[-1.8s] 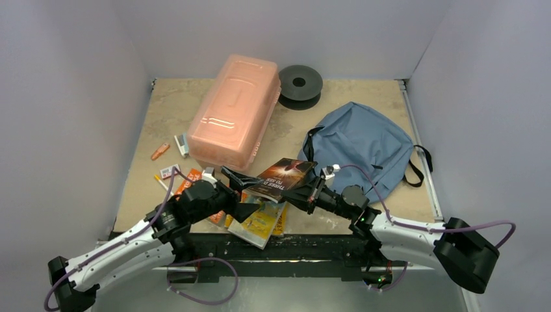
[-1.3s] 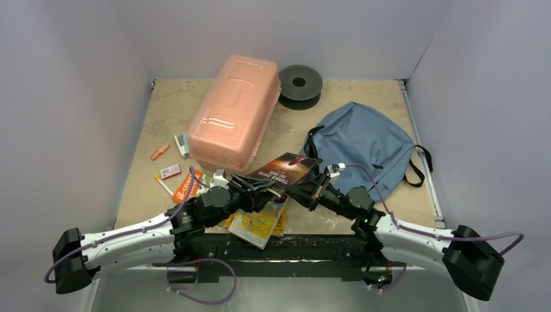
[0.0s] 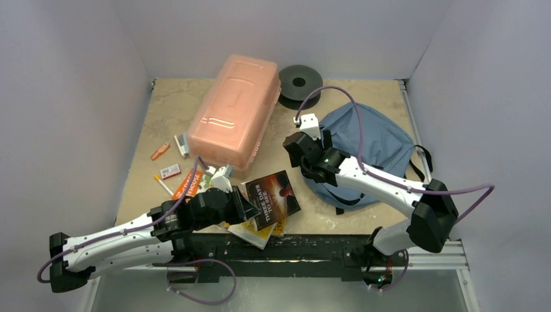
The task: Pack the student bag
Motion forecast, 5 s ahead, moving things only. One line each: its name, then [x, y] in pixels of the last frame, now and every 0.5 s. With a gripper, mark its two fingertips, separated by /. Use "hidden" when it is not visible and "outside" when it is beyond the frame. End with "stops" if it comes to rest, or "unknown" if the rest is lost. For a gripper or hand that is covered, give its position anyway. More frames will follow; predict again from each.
dark brown paperback book: [271, 199] [270, 200] [271, 202] [287, 194] [304, 183] [320, 166] [331, 154] hidden hidden hidden hidden
blue backpack: [357, 154] [359, 154] [360, 154] [350, 153] [345, 153] [345, 155] [349, 154] [355, 145] [352, 150] [351, 152] [349, 155]
robot's left gripper: [259, 211]/[260, 211] [256, 212]/[257, 212] [258, 213]/[259, 213] [275, 204]/[276, 204] [289, 195]/[290, 195] [313, 173]/[314, 172] [337, 162]/[338, 161] [349, 150]/[350, 149] [340, 158]/[349, 152] [320, 172]/[338, 157] [310, 176]/[333, 168]
robot's right gripper: [300, 153]/[325, 149] [307, 153]/[320, 151] [320, 154]/[321, 153] [320, 148]/[321, 148] [325, 133]/[325, 132] [326, 131]/[327, 131] [325, 130]/[326, 130] [329, 131]/[330, 131] [330, 133]/[331, 133] [332, 130]/[333, 130] [343, 126]/[344, 126]

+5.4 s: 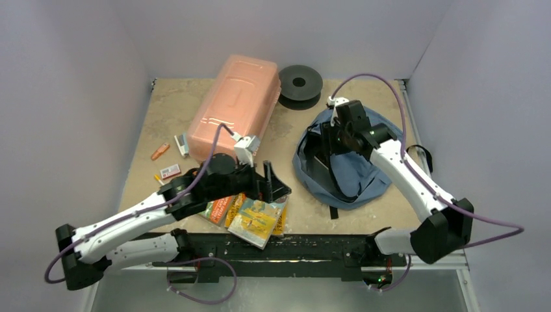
yellow and teal paperback book: [259, 216] [259, 215] [259, 212] [260, 210] [263, 207] [266, 204] [270, 193] [279, 172] [287, 160] [284, 166] [286, 168]
robot's left gripper: [271, 183]/[291, 189] [219, 210]/[242, 207] [177, 199]/[198, 187] [162, 200]/[183, 187] [162, 200]/[183, 188] [166, 200]/[188, 188] [187, 195]/[210, 185] [222, 196]/[246, 189] [242, 189]/[256, 178] [253, 168]/[263, 143] [267, 169]/[279, 148]
robot's right gripper: [323, 150]/[336, 147] [277, 197]/[297, 188] [243, 248]/[260, 224] [242, 242]/[256, 221] [247, 230]/[257, 216] [252, 221]/[254, 219] [261, 195]/[265, 192] [275, 177]/[279, 175] [290, 151]/[293, 149] [283, 166]/[286, 162] [277, 172]/[280, 168]

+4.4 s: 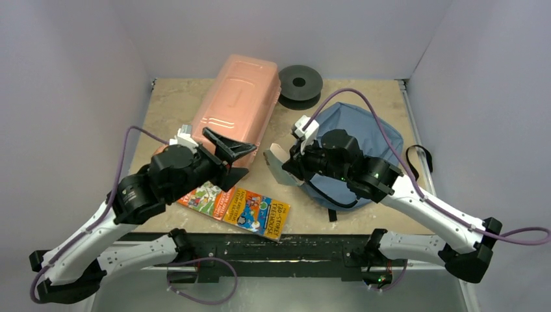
yellow and teal paperback book: [283, 165] [286, 168] [289, 170] [286, 171] [278, 179] [282, 206] [278, 203] [273, 189] [248, 178] [233, 180] [247, 190]
robot's left gripper: [248, 169]/[256, 147] [262, 169]/[276, 145] [278, 167]/[281, 164] [270, 169]/[273, 169] [253, 180]/[255, 184] [253, 209]/[253, 213] [250, 191]/[252, 200] [261, 187]/[262, 194] [232, 182]/[235, 182] [223, 187]/[227, 187] [238, 199]/[242, 198]
robot's right gripper: [284, 164]/[287, 160] [279, 170]/[282, 166] [276, 183]/[290, 167] [295, 163]/[313, 155] [296, 166]/[305, 152] [304, 209]/[293, 183] [293, 203]/[291, 198] [289, 184]/[287, 182] [292, 149]/[310, 146] [307, 185]/[319, 178] [312, 178]/[328, 170]

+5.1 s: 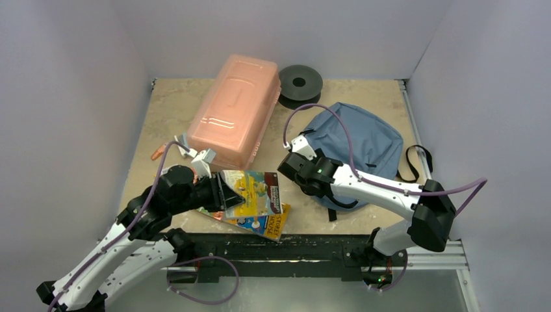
yellow and teal paperback book: [251, 193] [260, 192] [270, 190] [299, 184] [326, 172] hidden hidden [333, 167] stops
blue backpack: [347, 155] [348, 155] [349, 155] [347, 157] [345, 159] [345, 159] [344, 161] [339, 164] stops
robot's left gripper: [241, 199]/[245, 199] [246, 200]/[249, 200] [259, 197]/[262, 196] [291, 190]/[294, 189] [317, 169]/[320, 166] [338, 157]/[341, 154] [323, 174]/[337, 159] [313, 178]/[332, 164] [297, 182]/[314, 180] [251, 195]/[267, 196] [222, 222]/[242, 211]
robot's right gripper: [312, 178]/[328, 170] [318, 177]/[328, 172] [322, 169]/[323, 168] [330, 154]/[331, 154] [324, 153]/[325, 153] [329, 150]/[330, 150] [331, 147]/[331, 147] [333, 149]/[334, 149] [335, 150]/[335, 150] [357, 143]/[358, 143] [279, 180]/[300, 167]

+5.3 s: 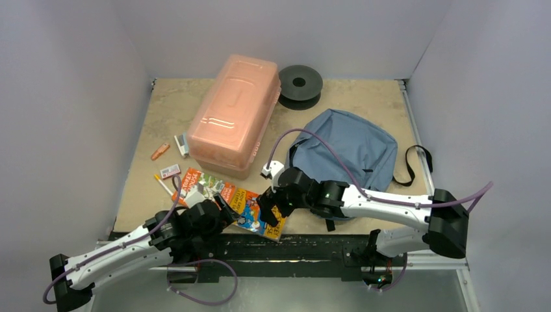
yellow and blue Treehouse book: [257, 214] [257, 214] [257, 214] [259, 211] [262, 208] [263, 206] [264, 204] [264, 202] [263, 205] [262, 208] [267, 222]
robot's left gripper: [222, 229]/[239, 216] [231, 229]/[243, 219] [236, 228]/[246, 218] [243, 221]/[244, 221] [241, 218]/[241, 218] [238, 222]/[239, 222] [235, 225]/[239, 221] [229, 232]/[244, 219] [241, 226]/[250, 205] [248, 214]/[249, 211] [255, 221]/[258, 221]
robot's right gripper: [261, 217]/[277, 200] [277, 210]/[292, 205] [274, 216]/[290, 212] [275, 226]/[293, 214] [259, 241]/[275, 217] [261, 238]/[276, 218] [265, 233]/[278, 215] [269, 221]/[270, 220] [266, 225]/[267, 223] [260, 233]/[268, 221] [269, 201]/[282, 184]

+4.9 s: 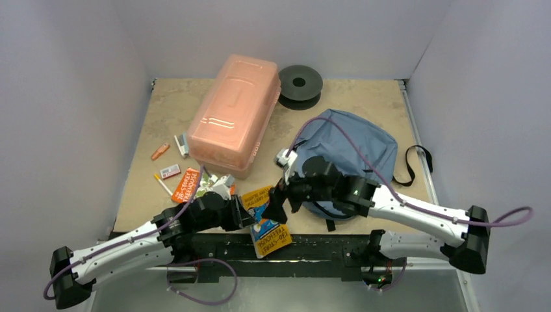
yellow and blue Treehouse book: [266, 221] [271, 221] [268, 195] [265, 170] [255, 166] [243, 170] [232, 174] [253, 173] [289, 170] [315, 167] hidden
robot's left gripper: [253, 221]/[256, 221] [258, 220]/[260, 224] [241, 197]/[257, 207] [235, 188]/[245, 183] [252, 176]/[253, 176] [208, 177]/[211, 176] [206, 185]/[209, 184] [253, 194]/[257, 193] [294, 187]/[297, 184] [321, 171]/[324, 168] [334, 166]/[344, 155]
robot's right gripper: [262, 214]/[275, 194] [283, 210]/[287, 196] [284, 209]/[284, 207] [291, 166]/[291, 168] [290, 162]/[289, 164] [286, 178]/[311, 169] [309, 186]/[321, 179] [318, 172]/[319, 171] [327, 150]/[328, 150] [326, 151]/[327, 151] [329, 146]/[330, 146]

